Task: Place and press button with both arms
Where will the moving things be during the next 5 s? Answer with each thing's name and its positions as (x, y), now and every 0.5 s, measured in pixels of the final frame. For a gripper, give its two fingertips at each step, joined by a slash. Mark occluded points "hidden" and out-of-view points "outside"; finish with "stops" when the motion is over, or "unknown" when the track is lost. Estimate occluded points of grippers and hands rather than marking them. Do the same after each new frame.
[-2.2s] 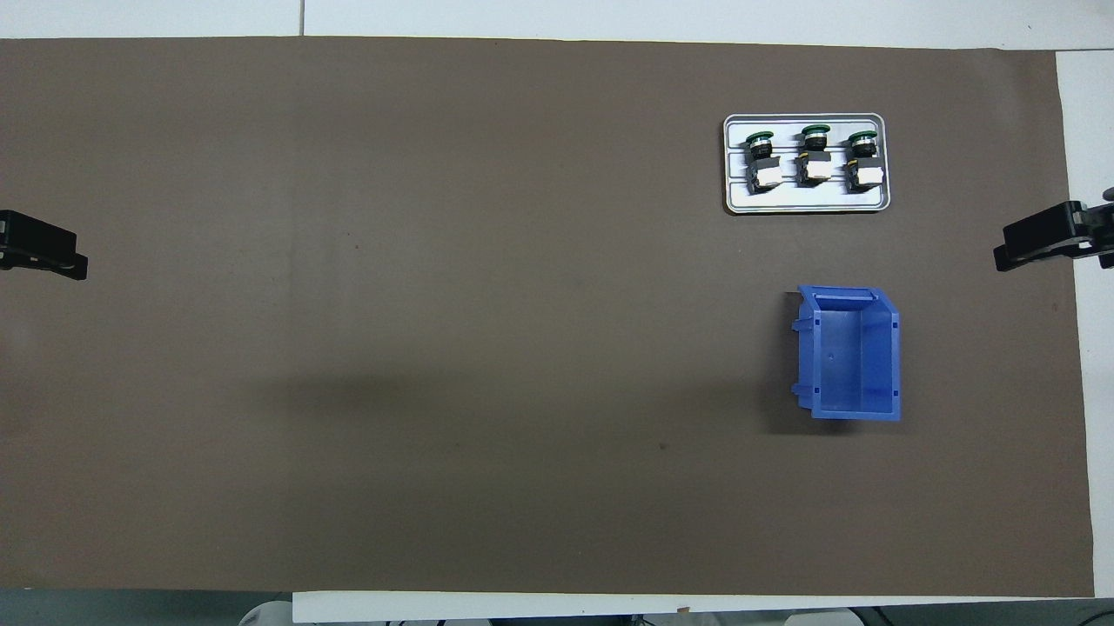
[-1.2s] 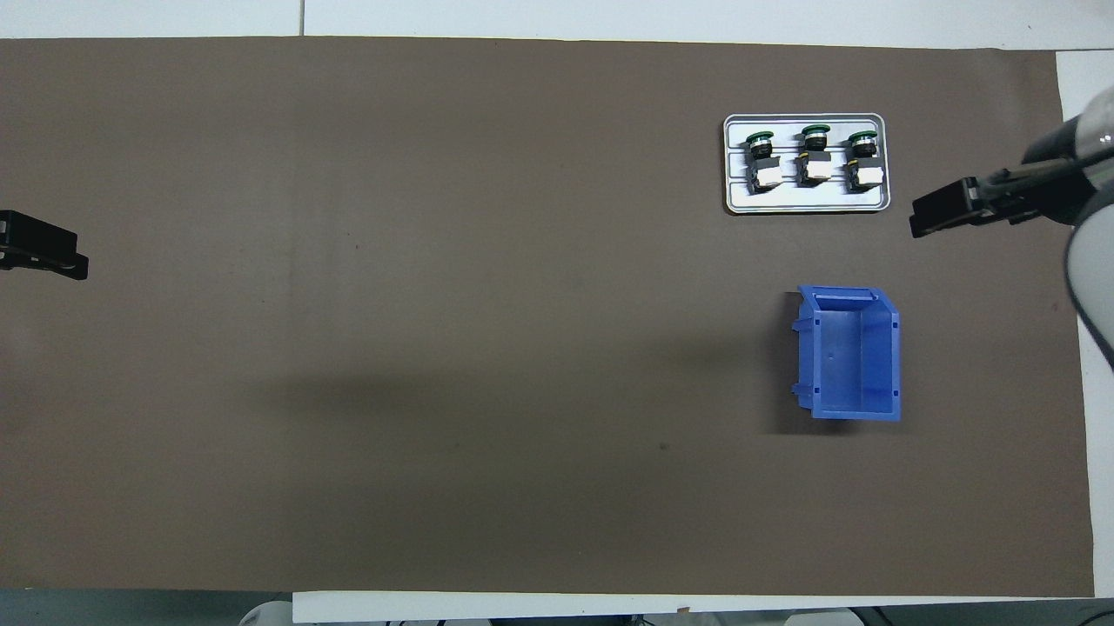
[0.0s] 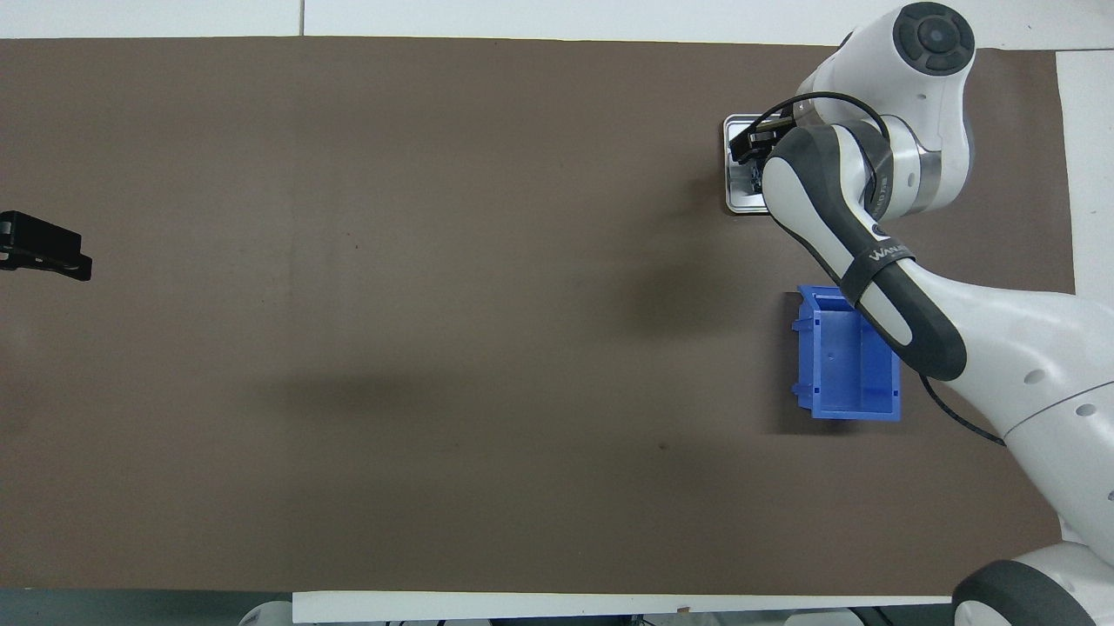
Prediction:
robot's right gripper: (795, 144)/(740, 154) (780, 162)/(734, 171) (774, 163)/(750, 169) (725, 174)/(697, 176) (603, 234)/(577, 225) (544, 278)/(528, 255) (525, 288)/(522, 261) (519, 303)/(517, 277) (539, 307)/(531, 248) (709, 234)/(660, 175) (755, 225)/(698, 170)

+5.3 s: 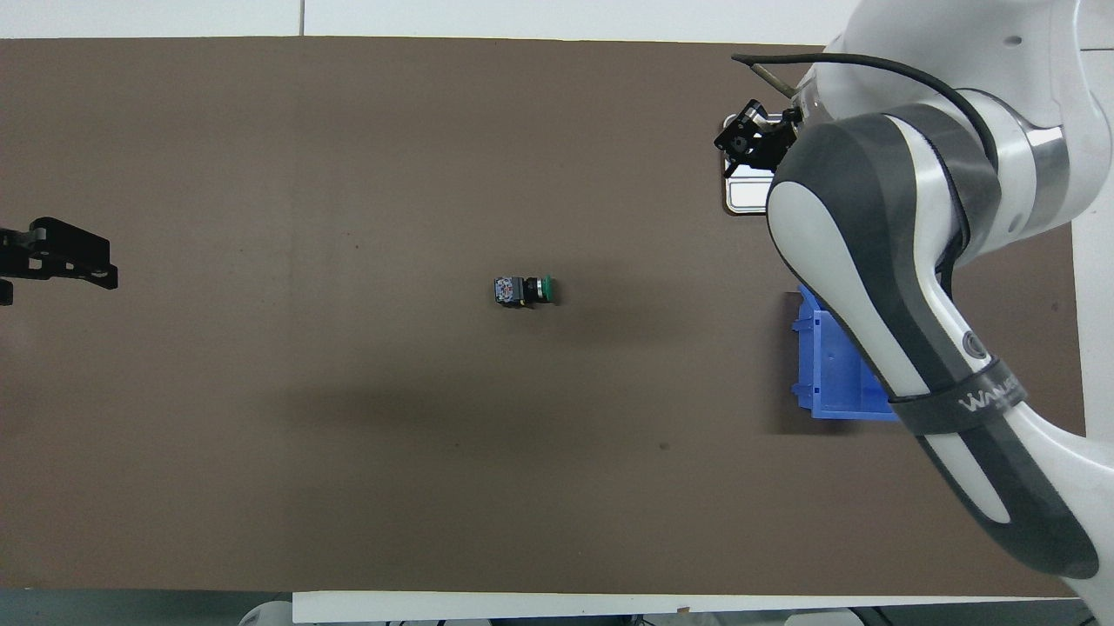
robot's left gripper: (102, 277)/(3, 293) (183, 270)/(89, 299) (267, 266)/(185, 308) (373, 247)/(318, 304) (459, 247)/(429, 309) (513, 244)/(499, 305) (525, 252)/(518, 309) (530, 256)/(525, 309) (531, 261)/(528, 303) (531, 270)/(529, 296) (528, 261)/(527, 282)
robot's right gripper: (755, 225)/(698, 170) (797, 220)/(731, 172) (972, 250)/(908, 189) (980, 233)/(898, 212) (1074, 239)/(983, 234) (1074, 257)/(982, 253) (1097, 266)/(1003, 259) stops

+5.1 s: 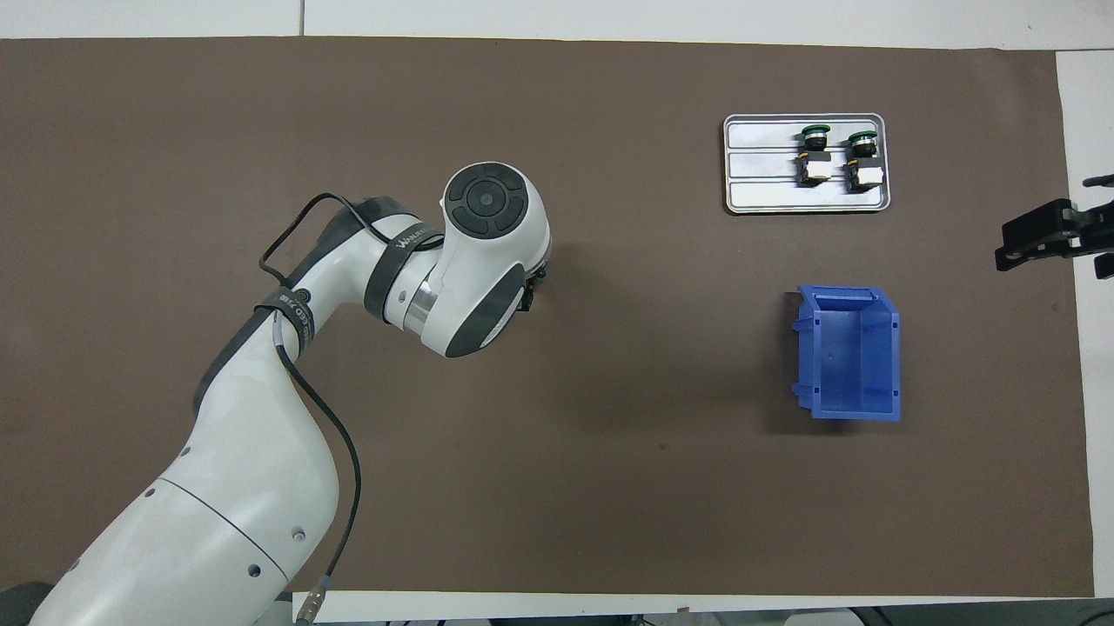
green push button: hidden (495, 239) (486, 235) (474, 237) (456, 253) (448, 260) (449, 262) (454, 268) stops
robot's left gripper: (526, 257)/(525, 278) (487, 218)/(488, 240) (484, 223)/(488, 245) (472, 218)/(478, 241) (452, 241)/(457, 264) (438, 241)/(443, 263) (449, 247)/(454, 268) (455, 251)/(460, 273) stops

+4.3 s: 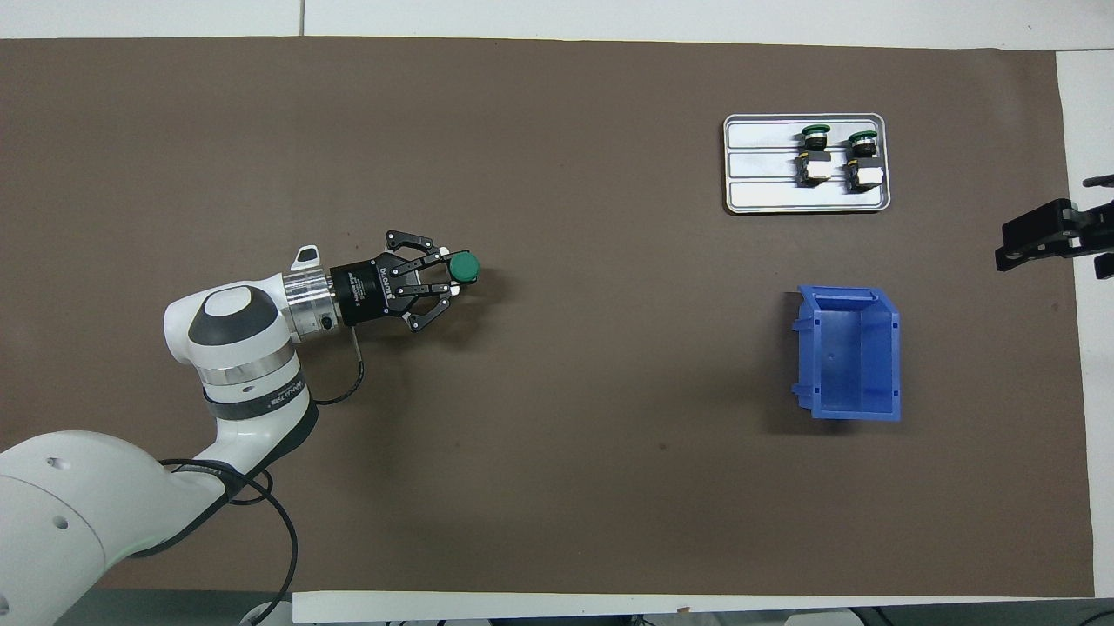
robot's left gripper: (464, 253)/(470, 274) (458, 252)/(464, 272) (458, 251)/(465, 272) (458, 253)/(464, 274) (456, 252)/(462, 273) (436, 232)/(455, 291) (424, 218)/(445, 279) (397, 211)/(415, 277) (375, 206)/(376, 274) (340, 192)/(315, 258) (352, 199)/(304, 250)

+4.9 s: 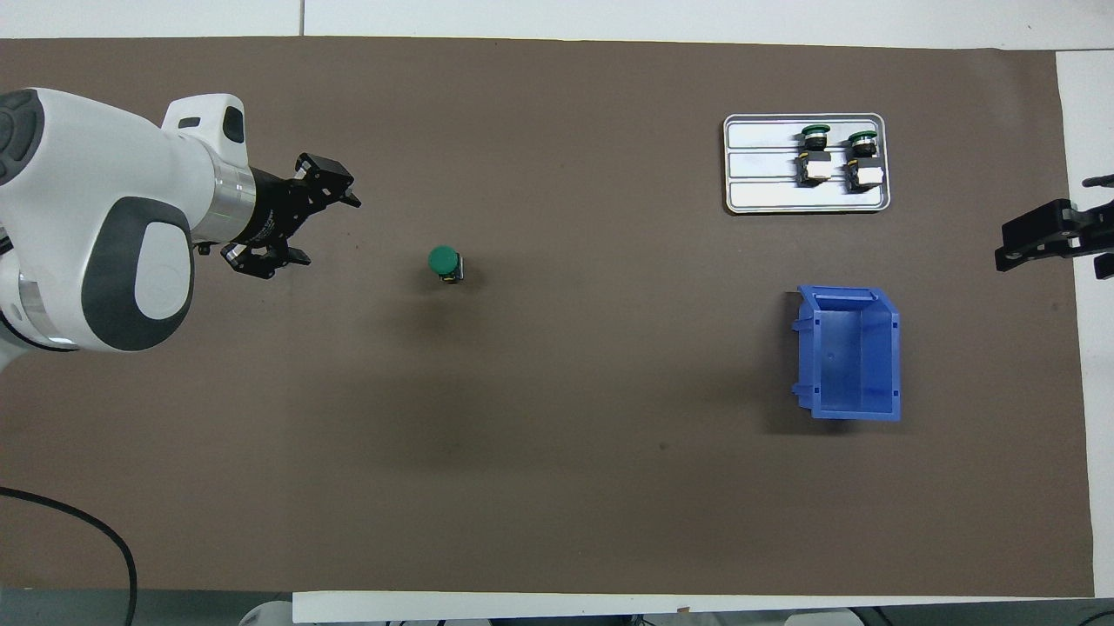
robot's left gripper: (349, 200)/(303, 253) (381, 216)/(333, 246) (398, 235)/(369, 245) (401, 244)/(398, 245) (433, 250)/(432, 250) (436, 251)/(435, 251) (440, 253)/(439, 253) (440, 253)/(440, 253) (437, 243)/(430, 244) (407, 216)/(349, 231) (293, 223)/(217, 238)

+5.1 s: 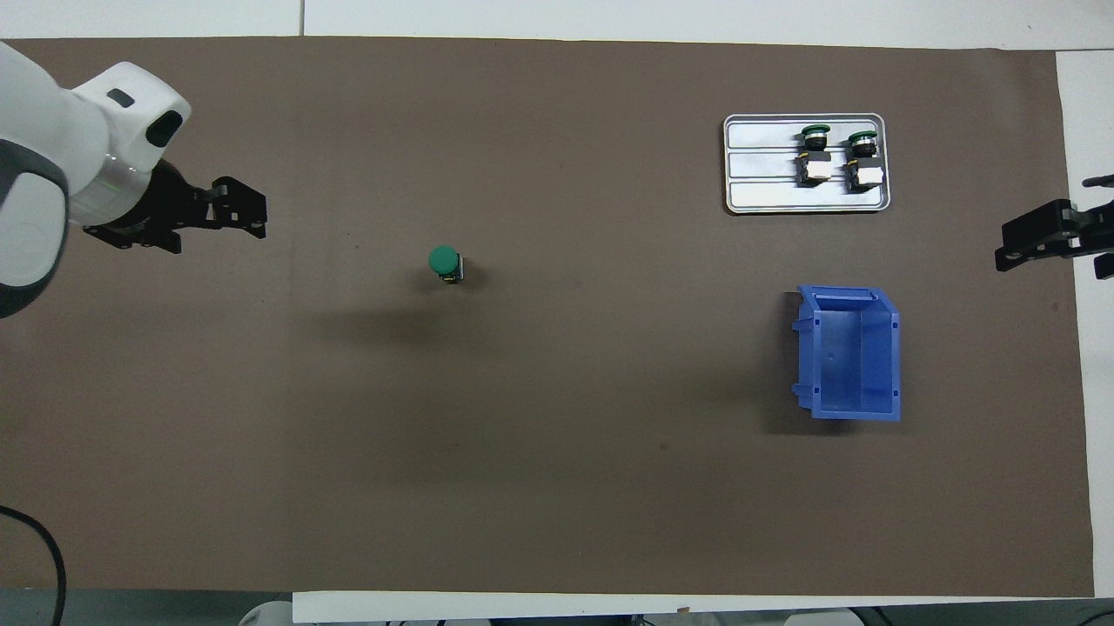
robot's left gripper: (256, 228)/(178, 243) (148, 264)/(59, 276) (95, 270)/outside (75, 270)/outside (61, 272)/outside (28, 272)/outside (37, 272)/outside (32, 272)/outside (35, 272)/outside (45, 272)/outside (44, 272)/outside
robot's right gripper: (1096, 267)/(1003, 260) (1101, 269)/(1008, 261) (946, 232)/(860, 234) (634, 236)/(554, 230) (504, 274)/(434, 267) (477, 263)/(412, 265) (476, 260)/(424, 262) (477, 247)/(454, 248) (654, 184)/(629, 187) (849, 294)/(824, 299) (869, 332)/(845, 335)

